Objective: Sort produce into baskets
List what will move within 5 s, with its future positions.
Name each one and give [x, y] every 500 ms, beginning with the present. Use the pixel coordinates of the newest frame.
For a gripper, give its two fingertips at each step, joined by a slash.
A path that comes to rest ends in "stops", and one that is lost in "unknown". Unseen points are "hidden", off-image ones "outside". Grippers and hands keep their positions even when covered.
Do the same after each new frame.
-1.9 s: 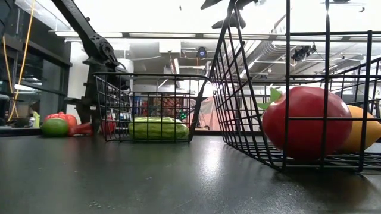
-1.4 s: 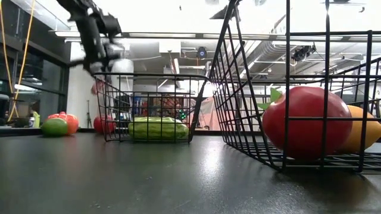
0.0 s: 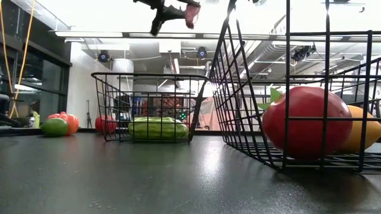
red chili pepper: [192, 15] [167, 95] hidden hidden hidden hidden hidden hidden hidden hidden hidden
green lime: [55, 127] [55, 127] [55, 127] [55, 127] [55, 127] [59, 122] [69, 107] [107, 83] [163, 53] [217, 30] [249, 75]
large red fruit with green leaves: [307, 122] [307, 122] [307, 122] [307, 122] [307, 122] [307, 122] [307, 122] [307, 122] [307, 122] [307, 122] [319, 122]
left gripper: [190, 15]/[199, 5] [158, 59]/[171, 46] [86, 75]/[105, 73] [71, 95]/[89, 96] [56, 115]/[72, 120] [50, 122]/[66, 128] [60, 111]/[76, 113] [102, 89]/[115, 84] [164, 62]/[172, 46] [221, 42]/[228, 17] [212, 51]/[220, 28]
right gripper: [229, 0]/[220, 0] [229, 1]/[220, 0] [228, 1]/[220, 0] [226, 3]/[218, 0] [224, 6]/[217, 0] [223, 8]/[215, 0] [222, 7]/[215, 0] [224, 7]/[217, 0] [227, 7]/[220, 0] [230, 7]/[223, 0] [231, 7]/[223, 0]

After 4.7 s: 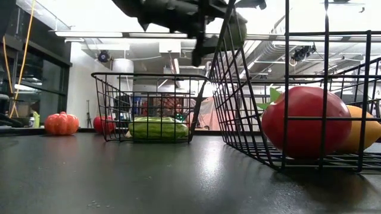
green lime: [233, 33] [260, 104] [273, 134] stops
small orange pumpkin: [61, 124] [61, 124] [61, 124] [61, 124] [61, 124] [61, 124] [61, 124] [61, 123] [61, 123] [72, 108] [127, 55]
large red fruit with green leaves: [307, 122] [327, 122] stops
left gripper: [236, 45]/[246, 21] [197, 54]/[203, 32] [134, 68]/[141, 58] [86, 82]/[99, 80] [78, 90]/[93, 89] [62, 113]/[82, 109] [61, 119]/[82, 117] [57, 124]/[78, 128] [48, 128]/[75, 136] [60, 111]/[88, 117] [119, 66]/[141, 52]
right gripper: [230, 7]/[223, 0] [231, 7]/[224, 0] [233, 10]/[225, 0] [236, 14]/[227, 0] [237, 17]/[228, 0] [237, 19]/[227, 0] [236, 19]/[227, 0] [237, 20]/[228, 1] stops

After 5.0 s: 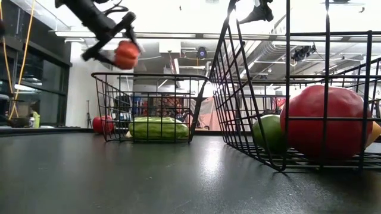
small orange pumpkin: [127, 55] [145, 67] [151, 67] [154, 89] [160, 112] [173, 120] [178, 124] stops
left gripper: [119, 66]/[141, 52] [138, 80]/[163, 64] [148, 84]/[169, 63] [149, 91]/[169, 68] [144, 93]/[164, 69] [121, 70]/[139, 46] [113, 63]/[129, 39] [114, 65]/[130, 43] stops
right gripper: [239, 23]/[229, 3] [239, 24]/[230, 3] [242, 26]/[233, 6] [246, 30]/[238, 12] [254, 33]/[246, 15] [268, 23]/[262, 4] [282, 18]/[276, 0] outside outside outside outside

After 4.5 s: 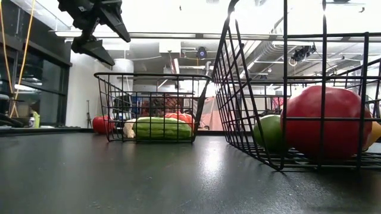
large red fruit with green leaves: [326, 122] [326, 122] [326, 122] [326, 122] [321, 123] [308, 124] [327, 122] [331, 122] [327, 122] [332, 122] [334, 122]
yellow lemon: hidden hidden hidden hidden [367, 34] [379, 131] stops
right gripper: outside outside outside outside [348, 12]/[367, 5] [345, 33]/[336, 19] [379, 13]/[380, 6] outside outside outside outside

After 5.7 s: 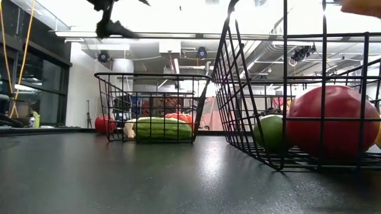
orange carrot: [367, 6] [234, 15] [180, 50] [157, 89] [142, 118] stops
dark red apple: hidden hidden hidden hidden hidden hidden hidden hidden [7, 40] [133, 29] [223, 20]
left gripper: [139, 37]/[150, 5] [154, 3]/[159, 0] outside outside outside outside outside outside [0, 39]/[18, 31] [126, 33]/[143, 18] [215, 26]/[235, 8]
right gripper: [372, 3]/[378, 0] [237, 25]/[229, 11] [185, 54]/[174, 39] [192, 44]/[183, 29] [208, 35]/[202, 20] [221, 44]/[214, 32] [225, 50]/[217, 38] [226, 51]/[217, 39] [226, 47]/[219, 35] [238, 27]/[230, 13] [248, 16]/[240, 2]

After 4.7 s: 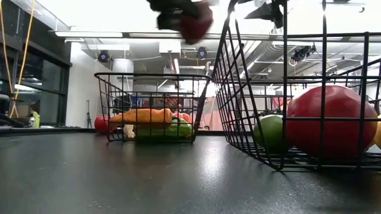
green lime: [274, 134] [274, 134] [272, 133] [257, 132] [253, 132] stops
dark red apple: [196, 23] [236, 19] [266, 33] [289, 109] [290, 125] stops
left gripper: [188, 30]/[205, 12] [229, 24]/[250, 7] [245, 24]/[264, 5] [203, 41]/[206, 13] [39, 52]/[55, 43] outside outside outside [0, 110]/[37, 111] [0, 107]/[59, 107] [0, 112]/[37, 112]
right gripper: [244, 18]/[236, 3] [250, 14]/[243, 1] [252, 13]/[246, 1] [246, 21]/[241, 7] [247, 26]/[243, 12] [250, 30]/[245, 19] [251, 32]/[245, 22] [252, 33]/[245, 23] [252, 33]/[245, 23] [252, 34]/[246, 24] [254, 36]/[247, 26]

